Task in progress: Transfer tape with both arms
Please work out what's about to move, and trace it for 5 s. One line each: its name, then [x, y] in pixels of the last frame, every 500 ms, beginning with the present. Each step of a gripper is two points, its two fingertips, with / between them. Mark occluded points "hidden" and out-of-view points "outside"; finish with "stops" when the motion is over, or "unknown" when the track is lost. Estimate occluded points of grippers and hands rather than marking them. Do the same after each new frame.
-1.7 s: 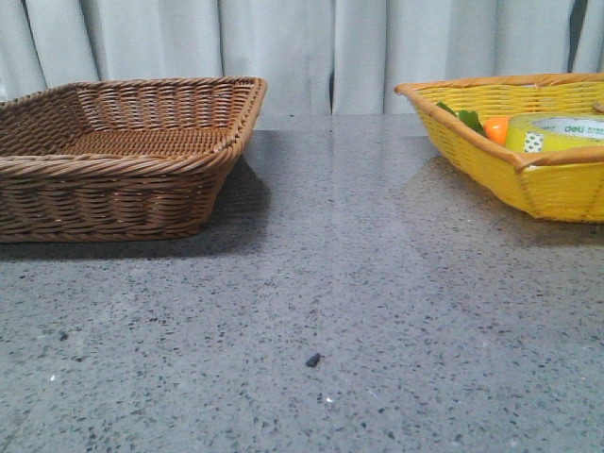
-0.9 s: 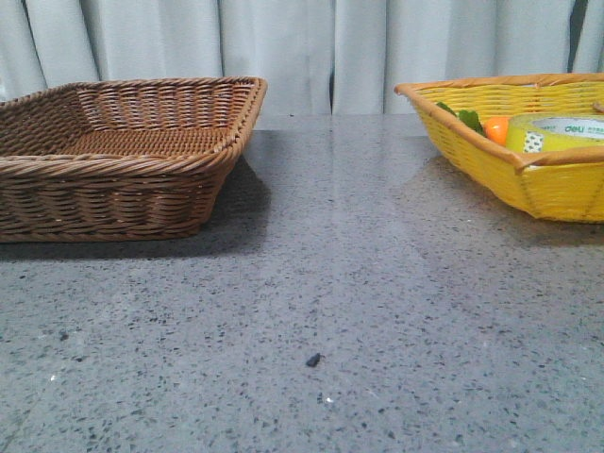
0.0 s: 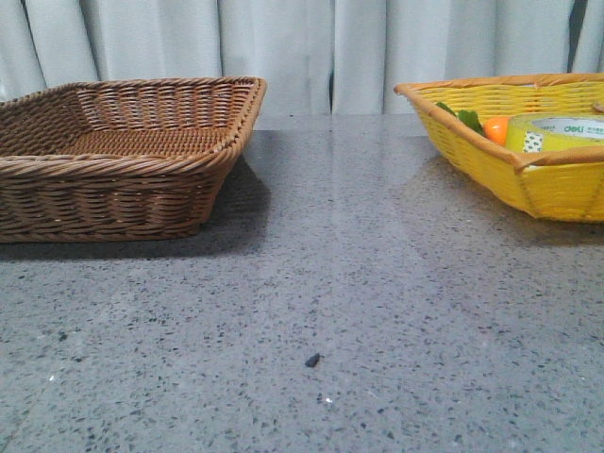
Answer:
yellow tape roll: [575, 151] [575, 151] [575, 151] [575, 151] [575, 151] [575, 151] [575, 151] [575, 151] [581, 148] [589, 143] [509, 33]
right gripper: outside outside outside outside outside outside outside [527, 75]/[598, 74] [521, 128]/[573, 125] [529, 145]/[555, 142] outside

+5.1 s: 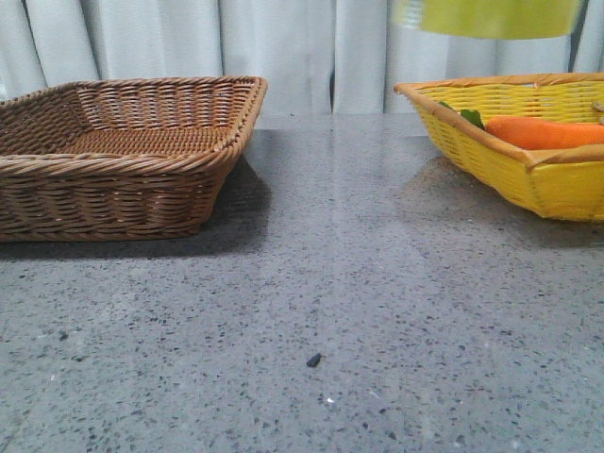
yellow tape roll: [486, 2] [414, 83] [355, 154] [345, 189] [342, 203] [342, 203] [342, 203] [342, 203] [342, 203] [344, 202] [358, 141]
left gripper: outside outside outside outside outside outside outside [358, 140]/[434, 149] [384, 208]/[427, 218] [399, 211]/[419, 218] [417, 141]/[438, 148]
right gripper: outside outside [286, 146]/[313, 142] [322, 59]/[353, 57] outside outside outside outside outside outside outside

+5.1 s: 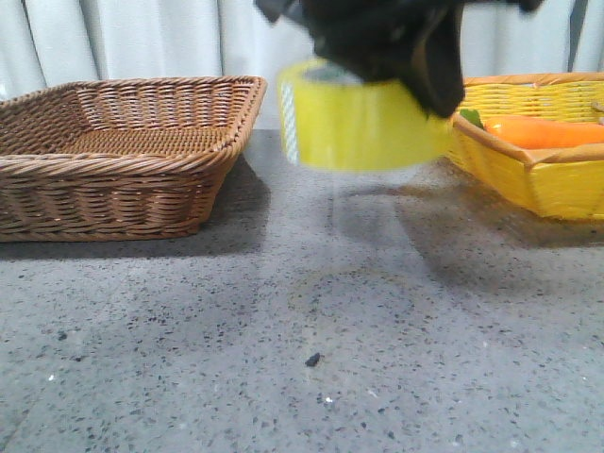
yellow tape roll: [364, 114] [244, 0] [105, 52] [122, 109] [133, 143] stops
left gripper: [425, 110]/[445, 117] outside [158, 60]/[170, 64] [155, 101]/[191, 107] [154, 126]/[204, 132] outside outside outside outside outside outside

